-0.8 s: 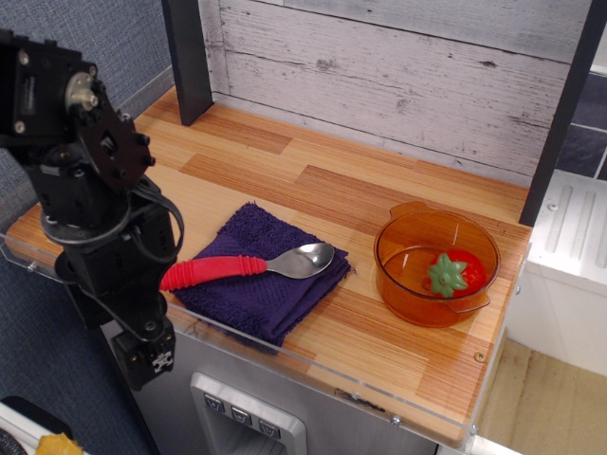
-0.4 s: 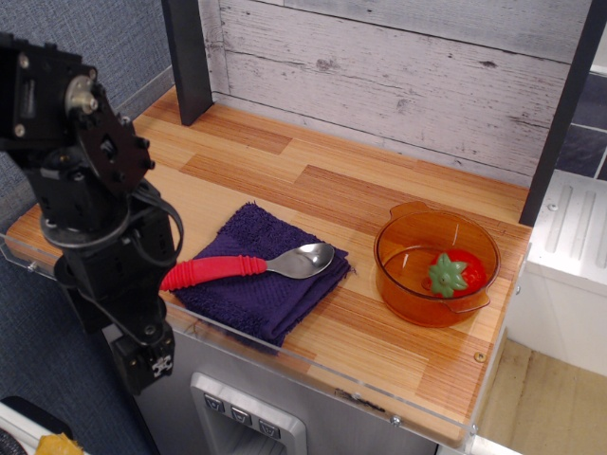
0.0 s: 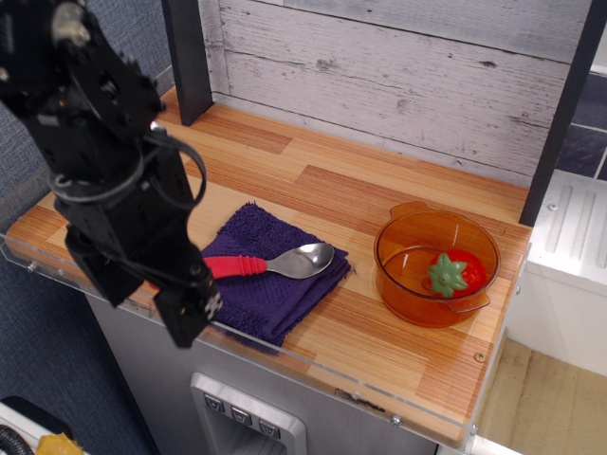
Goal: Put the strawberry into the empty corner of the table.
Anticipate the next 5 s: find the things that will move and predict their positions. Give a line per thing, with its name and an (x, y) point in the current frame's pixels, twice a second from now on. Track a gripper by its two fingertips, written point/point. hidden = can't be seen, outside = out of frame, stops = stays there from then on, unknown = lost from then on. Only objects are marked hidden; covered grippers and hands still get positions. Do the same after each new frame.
red toy strawberry: (456, 274) (456, 274) (456, 274) (456, 274) (456, 274) (456, 274) (453, 273) (459, 274) (460, 275) (456, 263) (445, 247)
transparent orange pot: (436, 266) (436, 266) (436, 266) (436, 266) (436, 266) (436, 267) (437, 267) (450, 280) stops
black robot gripper: (115, 304)/(183, 346) (208, 278)/(276, 316) (301, 251)/(369, 285) (380, 232)/(448, 263) (400, 242)/(469, 277) (409, 249)/(477, 285) (410, 253)/(476, 288) (415, 275)/(477, 308) (419, 277)/(473, 305) (413, 268)/(466, 293) (398, 253)/(454, 278)

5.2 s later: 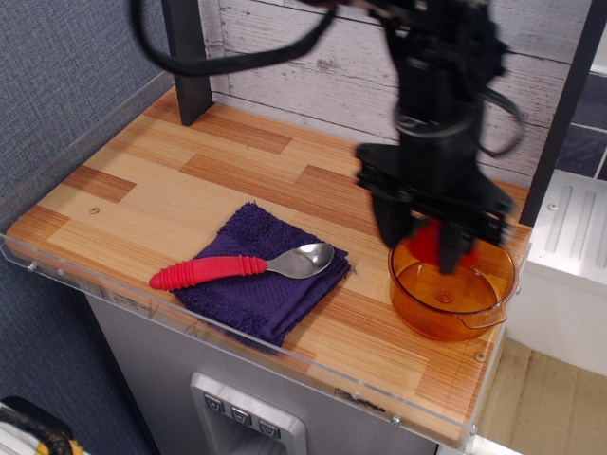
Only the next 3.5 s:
red toy strawberry: (439, 244) (337, 208) (234, 173) (181, 166) (166, 173) stops
black robot gripper: (392, 247)/(448, 273) (294, 219)/(346, 234) (196, 191)/(244, 195) (145, 187)/(192, 186) (130, 191)/(182, 186) (120, 188)/(177, 182) (113, 179)/(175, 175) (108, 173)/(174, 170)

